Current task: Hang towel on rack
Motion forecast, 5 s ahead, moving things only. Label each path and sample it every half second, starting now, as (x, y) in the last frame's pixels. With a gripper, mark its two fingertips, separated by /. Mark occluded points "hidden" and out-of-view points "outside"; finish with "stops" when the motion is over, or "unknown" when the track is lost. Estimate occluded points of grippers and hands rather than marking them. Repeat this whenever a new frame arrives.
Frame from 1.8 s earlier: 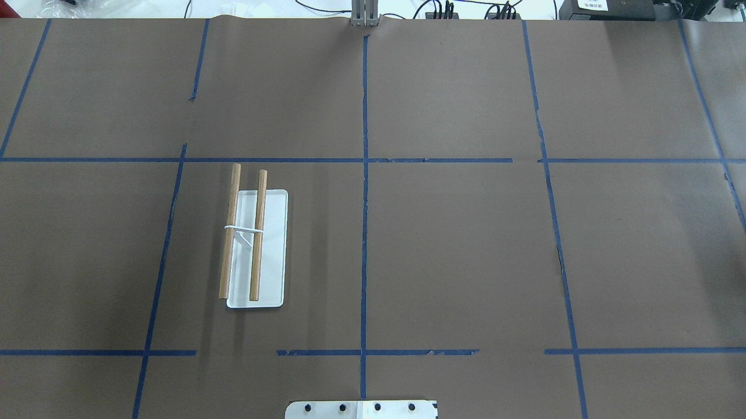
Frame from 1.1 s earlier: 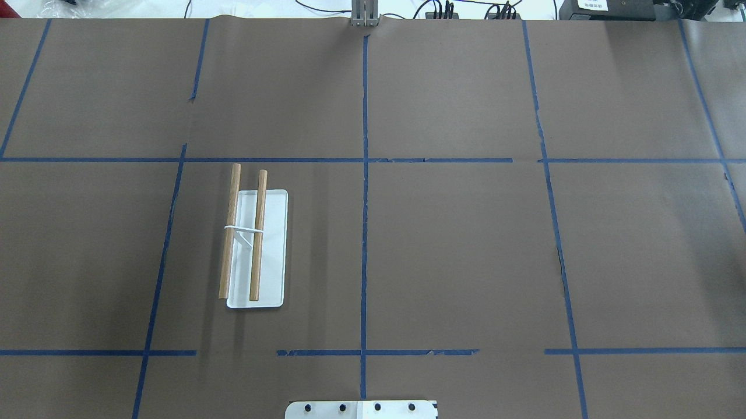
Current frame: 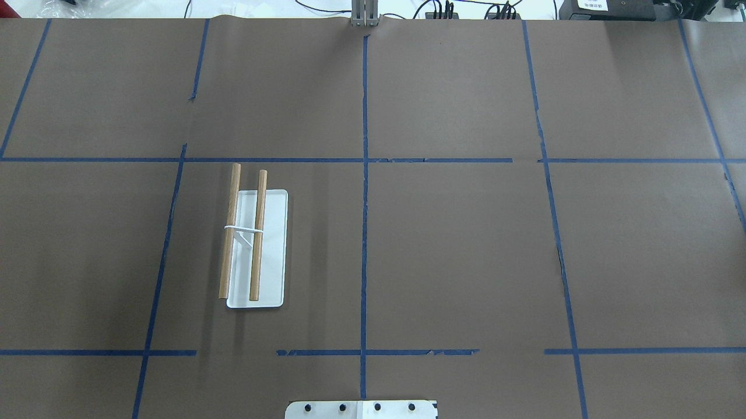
purple towel: hidden hidden hidden hidden hidden hidden (715, 70) (616, 68) (501, 82) (422, 103) (374, 123)
robot's left gripper: outside outside outside outside outside outside outside outside outside (13, 68)/(44, 46) (127, 87)/(154, 52)
robot's right gripper: outside outside outside outside outside outside outside (638, 43)/(640, 43) (511, 67)/(513, 67) (440, 84)/(443, 84) (382, 106)/(384, 106)

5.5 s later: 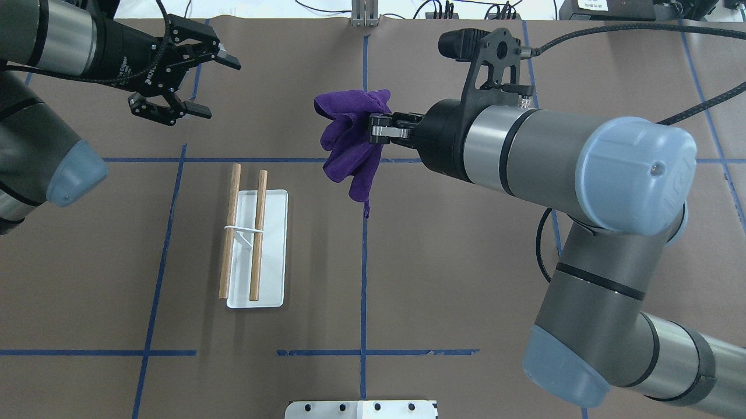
purple towel: (352, 139) (350, 142) (348, 143) (347, 144) (347, 145) (351, 145) (341, 156) (335, 157) (323, 143) (305, 148) (325, 173)
robot's left gripper: (214, 113)/(241, 68) (271, 127)/(299, 77) (301, 127)/(331, 76) (317, 123)/(347, 72) (332, 119)/(354, 82) (345, 106)/(349, 99) (345, 103)/(346, 102) (345, 103)/(346, 101) (333, 96)/(334, 95) (307, 107)/(307, 106) (320, 131)/(321, 130)
robot's right gripper: (367, 121)/(369, 121) (364, 124)/(367, 124) (363, 125)/(366, 125) (362, 127)/(364, 127) (361, 128)/(364, 128) (363, 127)/(366, 127) (355, 131)/(364, 131) (342, 132)/(390, 132) (372, 138)/(425, 136) (455, 144)/(506, 143) (516, 123)/(571, 120)

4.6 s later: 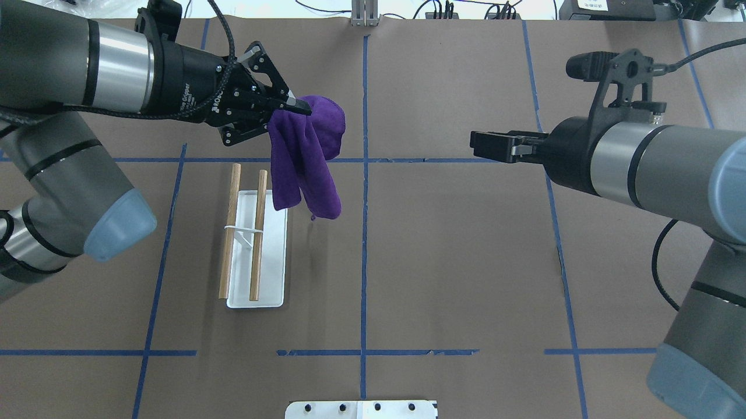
purple towel: (307, 152) (318, 175) (270, 176) (249, 188) (229, 198) (214, 202) (229, 208) (242, 211) (248, 211) stops
robot's left gripper: (310, 113)/(311, 111) (313, 132)/(314, 131) (265, 140)/(266, 140) (229, 157)/(230, 157) (174, 164)/(175, 164) (145, 173)/(146, 173) (137, 181)/(139, 181) (115, 183)/(146, 185) (78, 175)/(121, 184) outside/(25, 150) outside
robot's right gripper: (473, 139)/(525, 138) (525, 117)/(581, 115) (566, 113)/(625, 103) (618, 122)/(678, 104) (685, 116)/(742, 96) (720, 117)/outside (736, 122)/outside outside outside outside outside

